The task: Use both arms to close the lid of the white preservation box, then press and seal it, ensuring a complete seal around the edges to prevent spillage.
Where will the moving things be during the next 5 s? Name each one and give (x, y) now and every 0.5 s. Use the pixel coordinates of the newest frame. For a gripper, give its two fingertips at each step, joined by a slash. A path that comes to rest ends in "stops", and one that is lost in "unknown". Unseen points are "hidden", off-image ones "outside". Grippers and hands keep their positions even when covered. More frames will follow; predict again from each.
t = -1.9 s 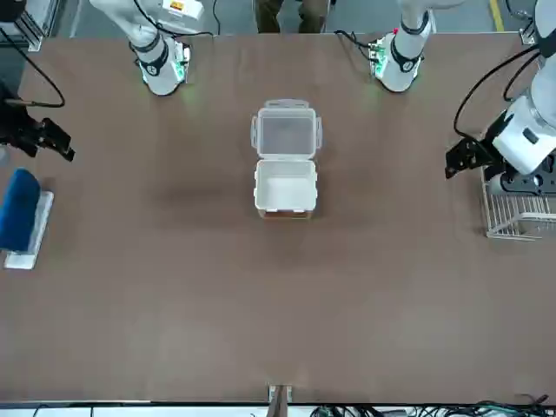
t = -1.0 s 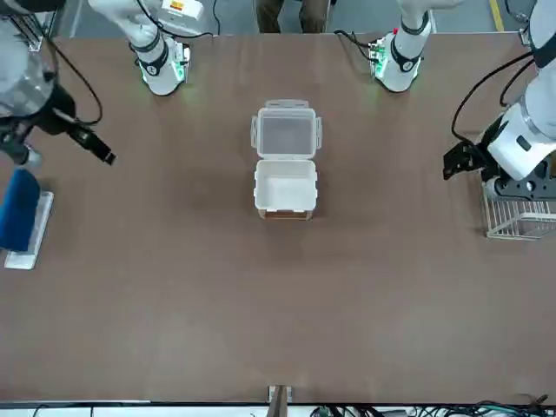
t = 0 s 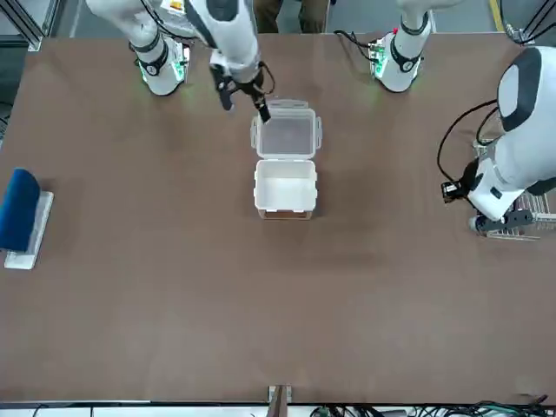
white plastic box with hinged lid: (286, 160) (286, 160) (286, 160) (286, 160) (286, 161) (286, 162) (286, 162) (286, 162) (286, 162) (287, 164) (286, 175)
left gripper: (264, 122)/(269, 119) (277, 118)/(282, 116) (285, 117)/(291, 115) (285, 118)/(290, 117) (284, 119)/(289, 117) (282, 119)/(288, 117) (281, 120)/(287, 119) (281, 121)/(287, 120) (281, 120)/(287, 119) (278, 127)/(283, 126) (271, 157)/(276, 157)
right gripper: (443, 197)/(446, 202) (431, 199)/(433, 204) (422, 202)/(424, 207) (420, 204)/(421, 209) (420, 201)/(421, 206) (420, 198)/(421, 203) (423, 199)/(425, 204) (420, 198)/(422, 203) (420, 198)/(421, 203) (418, 200)/(420, 205) (416, 201)/(418, 206)

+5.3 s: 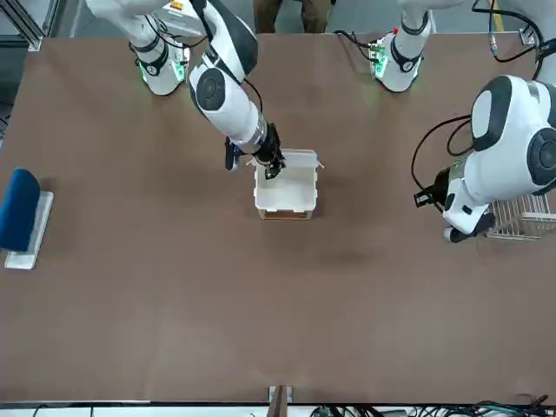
left gripper: (266, 178)/(271, 178) (263, 184)/(268, 183) (256, 194)/(261, 193) (251, 202)/(256, 202) (271, 195)/(277, 194) (274, 205)/(280, 204) (274, 206)/(280, 204) (279, 200)/(285, 199) (283, 197)/(289, 195) stops
right gripper: (415, 202)/(417, 207) (412, 208)/(414, 213) (412, 211)/(414, 216) (401, 209)/(403, 215) (367, 203)/(370, 209) (341, 192)/(344, 197) (329, 187)/(331, 191) (323, 186)/(324, 190) (320, 186)/(323, 190) stops

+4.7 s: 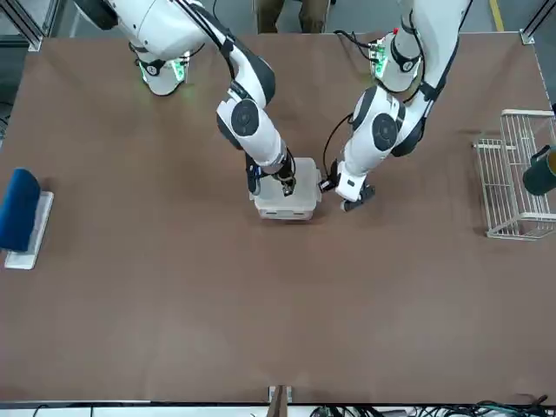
left gripper: (285, 195)/(291, 194) (285, 195)/(291, 194) (285, 195)/(291, 194) (285, 195)/(291, 194) (285, 195)/(291, 194) (285, 196)/(291, 194) (284, 197)/(291, 196) (284, 199)/(290, 197) (283, 200)/(289, 198) (262, 207)/(269, 205) (244, 209)/(249, 206)
right gripper: (319, 188)/(321, 192) (316, 187)/(319, 191) (315, 187)/(318, 191) (314, 187)/(317, 192) (314, 188)/(317, 193) (314, 189)/(316, 193) (316, 188)/(318, 192) (319, 186)/(321, 191) (321, 185)/(324, 189) (307, 180)/(310, 184) (288, 176)/(291, 180)

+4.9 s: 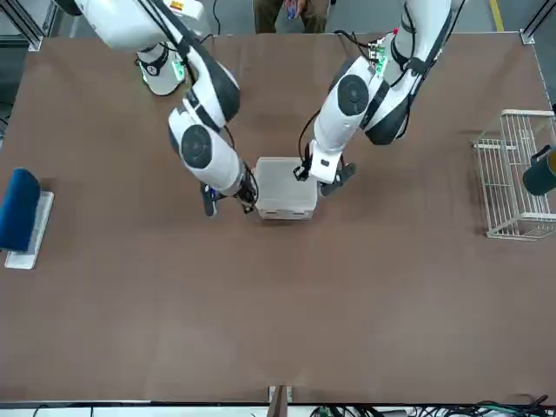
left gripper: (246, 213)/(252, 210) (235, 195)/(236, 191) (237, 194)/(238, 190) (242, 191)/(242, 187) (247, 187)/(247, 184) (252, 184)/(252, 181) stops
right gripper: (295, 175)/(299, 180) (258, 178)/(261, 182) (254, 183)/(257, 188) stops

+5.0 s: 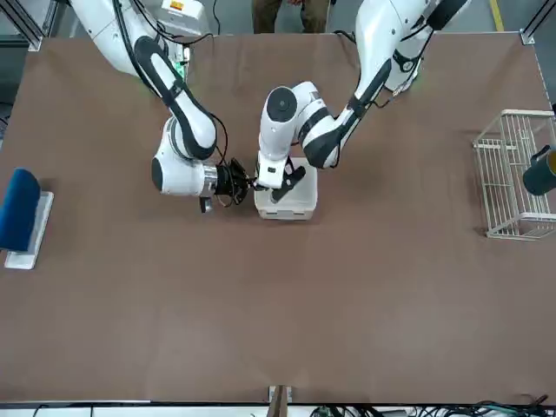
left gripper: (256, 183)/(256, 180) (244, 186)/(244, 182) (243, 214)/(244, 210) (241, 243)/(243, 238) (256, 252)/(258, 247) (281, 235)/(283, 231) (286, 227)/(288, 223) (287, 226)/(290, 222) stops
right gripper: (253, 184)/(256, 189) (273, 199)/(276, 203) (281, 194)/(285, 198) (289, 188)/(293, 193) (295, 185)/(298, 191) (295, 187)/(298, 193) stops

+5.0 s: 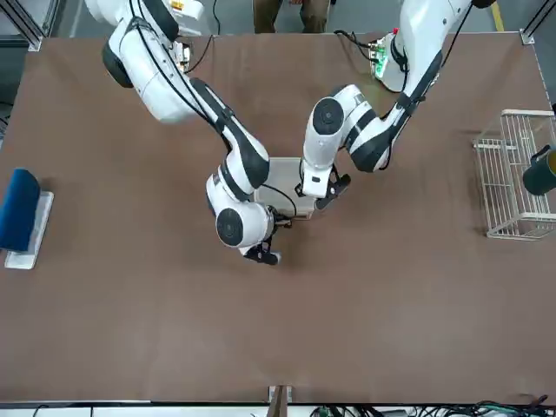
left gripper: (290, 227)/(293, 222) (290, 227)/(293, 222) (290, 227)/(293, 222) (291, 226)/(293, 222) (291, 226)/(294, 222) (290, 227)/(292, 222) (284, 231)/(286, 227) (277, 236)/(280, 232) (258, 248)/(261, 243) (193, 255)/(195, 248) (125, 238)/(129, 230)
right gripper: (295, 190)/(299, 195) (295, 190)/(299, 195) (295, 190)/(299, 195) (295, 190)/(299, 195) (295, 190)/(299, 195) (297, 190)/(301, 195) (307, 190)/(310, 195) (316, 190)/(319, 195) (337, 189)/(341, 194) (367, 188)/(372, 194) (413, 189)/(417, 196)

